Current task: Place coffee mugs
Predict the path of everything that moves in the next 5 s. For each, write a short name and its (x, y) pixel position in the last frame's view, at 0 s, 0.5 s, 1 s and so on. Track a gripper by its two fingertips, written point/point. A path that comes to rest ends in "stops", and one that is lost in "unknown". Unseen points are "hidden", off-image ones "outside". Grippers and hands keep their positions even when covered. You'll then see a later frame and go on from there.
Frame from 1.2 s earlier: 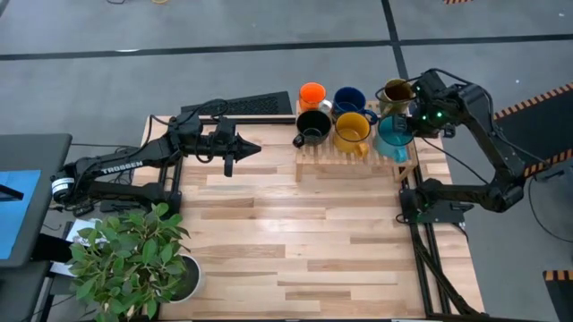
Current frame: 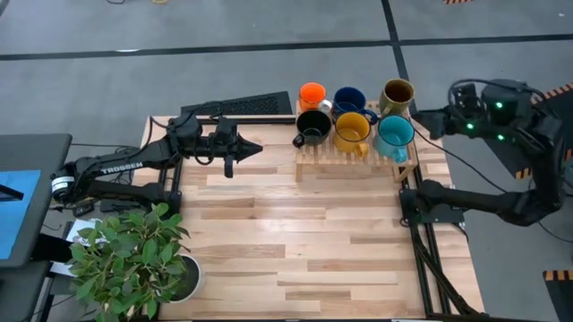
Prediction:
robot's left gripper: (263, 148)/(263, 148) (265, 147)/(265, 147) (265, 169)/(265, 169) (236, 172)/(236, 172) (224, 183)/(224, 183) (222, 191)/(222, 191) stops
robot's right gripper: (408, 114)/(414, 112) (374, 133)/(374, 133) (334, 170)/(334, 169) (326, 174)/(326, 174) (320, 178)/(320, 178) (322, 181)/(322, 181) (339, 196)/(339, 196) (365, 196)/(365, 196) (364, 193)/(364, 193) (359, 196)/(359, 195) (358, 197)/(358, 196)

